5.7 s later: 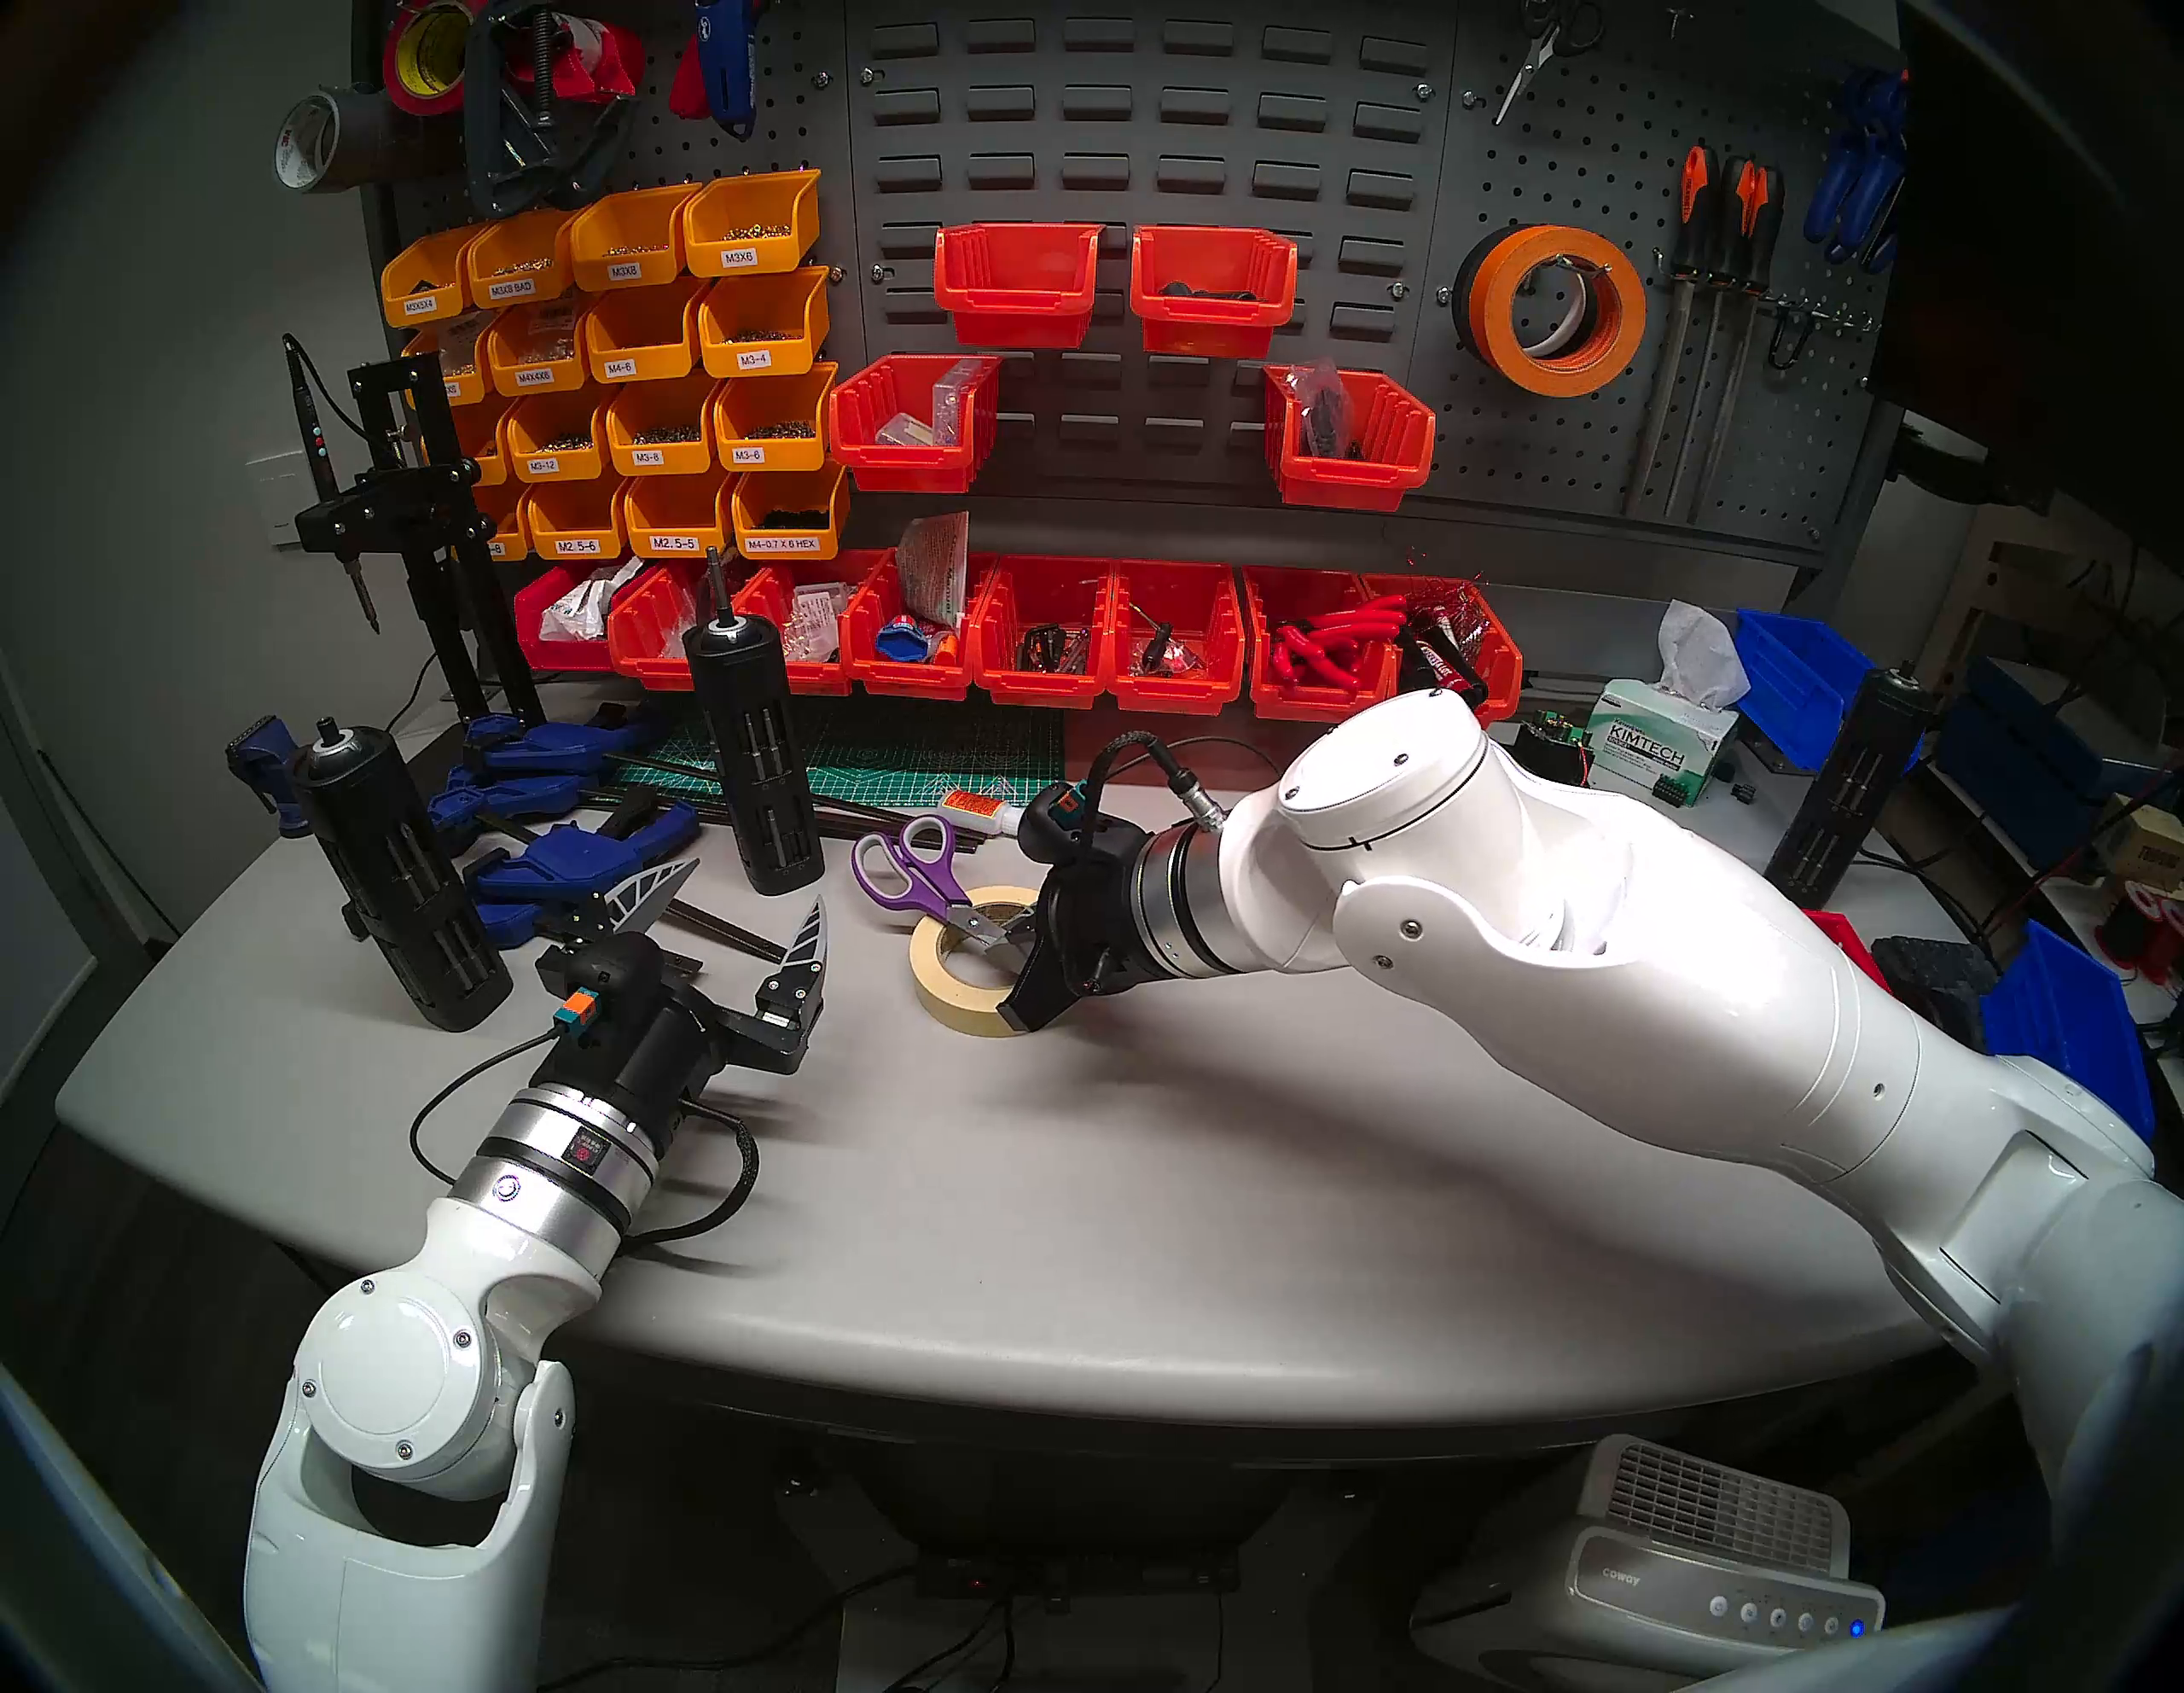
purple-handled scissors: [955, 905] [955, 891] [973, 843] [1026, 742] [1080, 641] [1141, 539] [1233, 435] [1328, 348] [1435, 327] [1543, 307] [1631, 314]
robot's right gripper: [1032, 939]/[1028, 943] [1043, 915]/[1041, 917] [1063, 880]/[1061, 882] [1102, 802]/[1100, 804] [1192, 692]/[1189, 693] [1249, 622]/[1246, 622] [1333, 507]/[1331, 507] [1423, 437]/[1420, 436] [1519, 372]/[1516, 371] [1604, 401]/[1602, 399] [1686, 429]/[1685, 427]

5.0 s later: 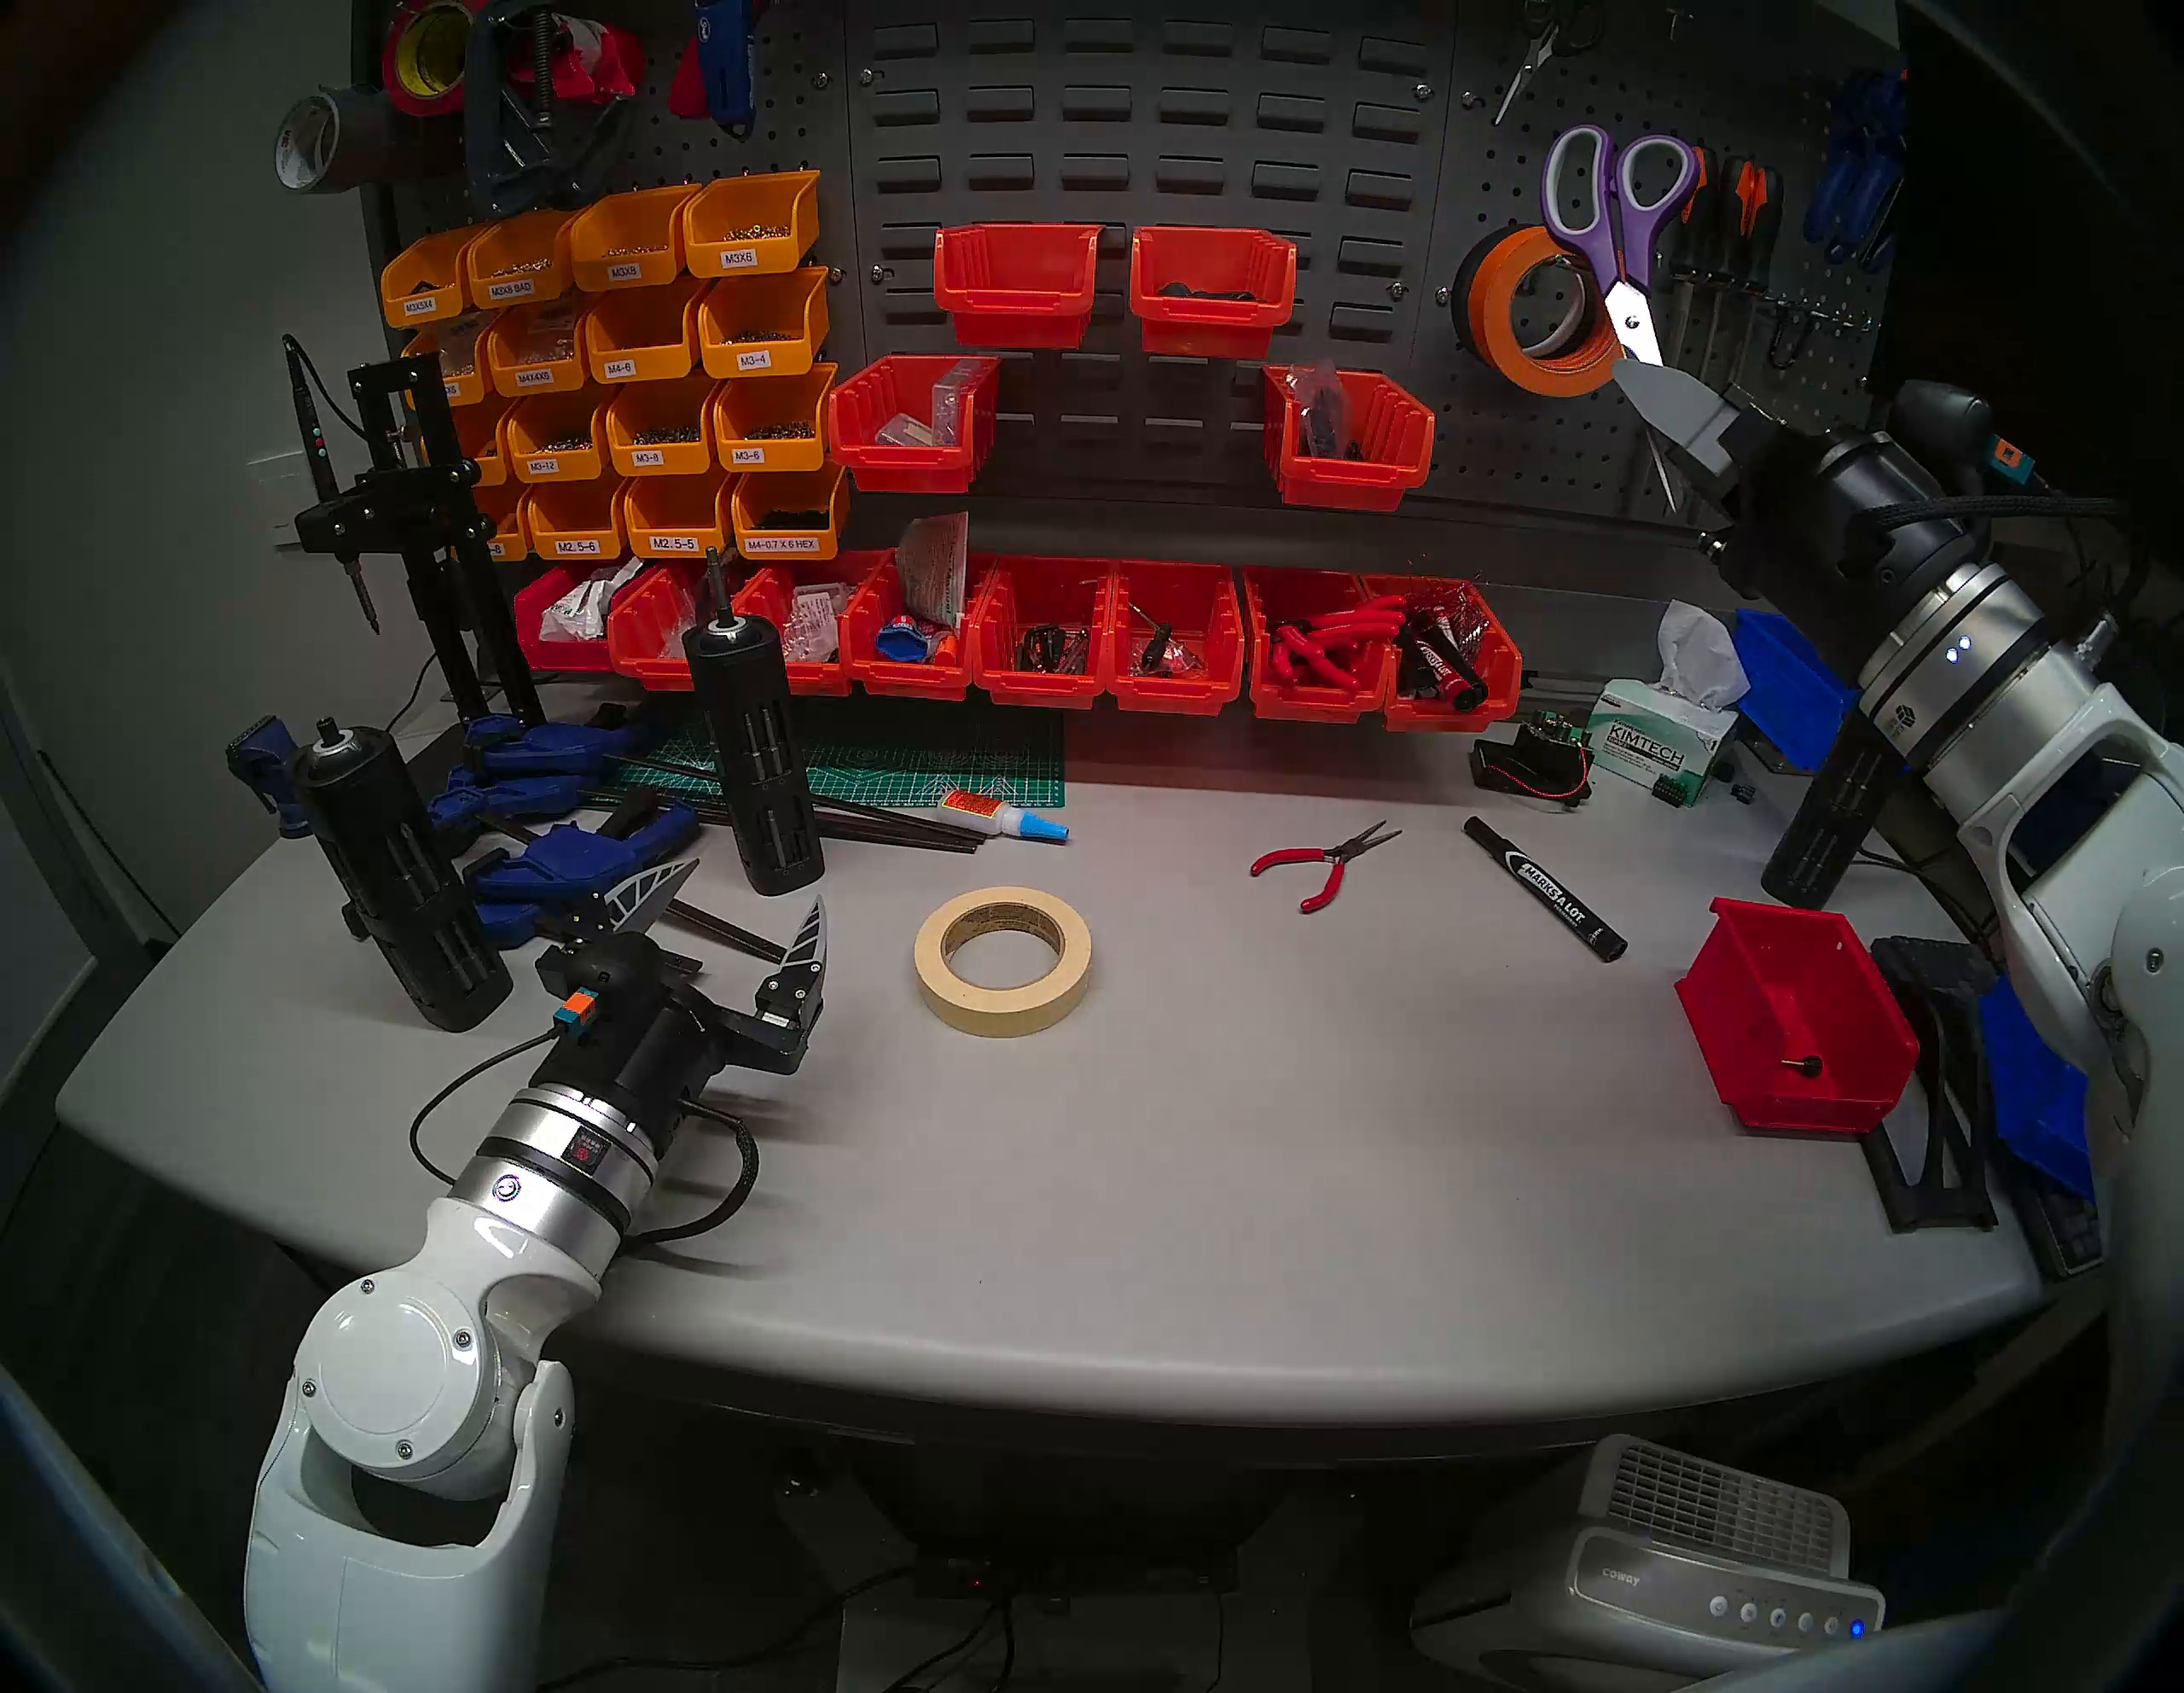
purple-handled scissors: [1631, 314] [1543, 348] [1560, 369] [1536, 345] [1573, 337] [1610, 329] [1612, 350] [1606, 370] [1600, 361] stops
robot's right gripper: [1686, 429]/[1685, 427] [1632, 477]/[1631, 476] [1636, 494]/[1635, 493] [1607, 470]/[1606, 469] [1645, 420]/[1644, 419] [1679, 423]/[1678, 422] [1671, 442]/[1670, 440] [1650, 459]/[1648, 458] [1644, 437]/[1643, 436] [1651, 434]/[1649, 433] [1662, 432]/[1661, 431]

